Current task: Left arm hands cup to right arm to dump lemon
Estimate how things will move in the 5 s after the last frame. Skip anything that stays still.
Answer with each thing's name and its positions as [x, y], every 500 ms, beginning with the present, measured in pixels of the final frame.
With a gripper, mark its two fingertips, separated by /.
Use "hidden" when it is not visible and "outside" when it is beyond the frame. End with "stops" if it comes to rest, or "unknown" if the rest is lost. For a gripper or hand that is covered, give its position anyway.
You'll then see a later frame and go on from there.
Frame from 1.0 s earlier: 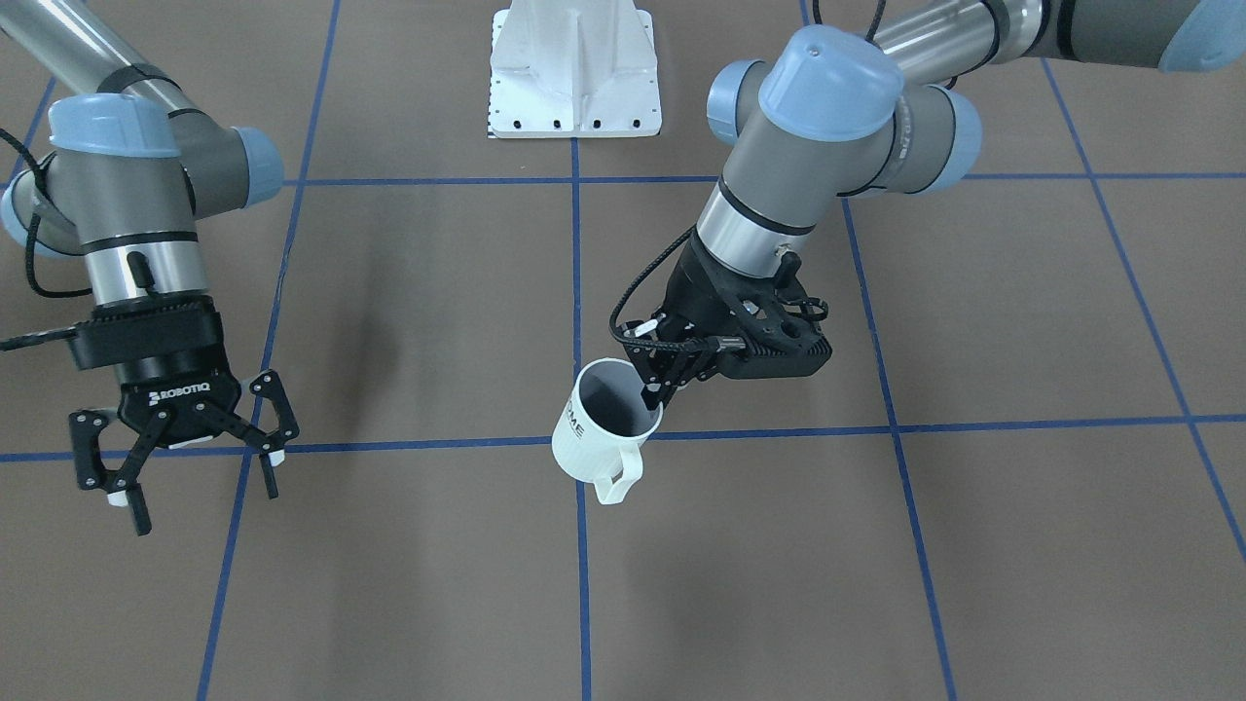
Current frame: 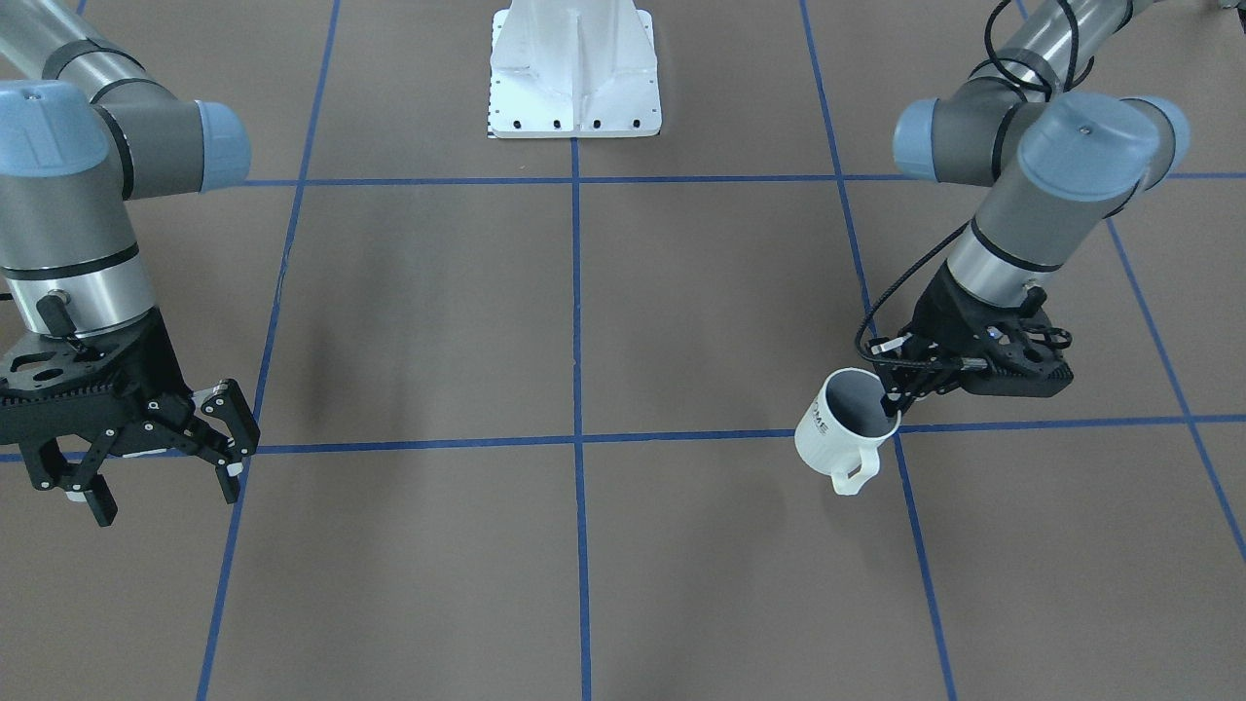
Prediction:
white mug: [845, 426] [941, 393] [1013, 366] [1030, 353] [1046, 341] stops
robot's left gripper: [885, 411]/[883, 411] [988, 397]/[985, 397] [1070, 352]/[1068, 352] [1088, 334]/[1085, 333] [1102, 336]/[1076, 329] [1203, 338]/[1125, 319] outside outside outside outside outside
robot's right gripper: [228, 499]/[111, 521] [151, 461]/[40, 483] [40, 428]/outside [7, 404]/outside outside outside outside outside outside outside outside

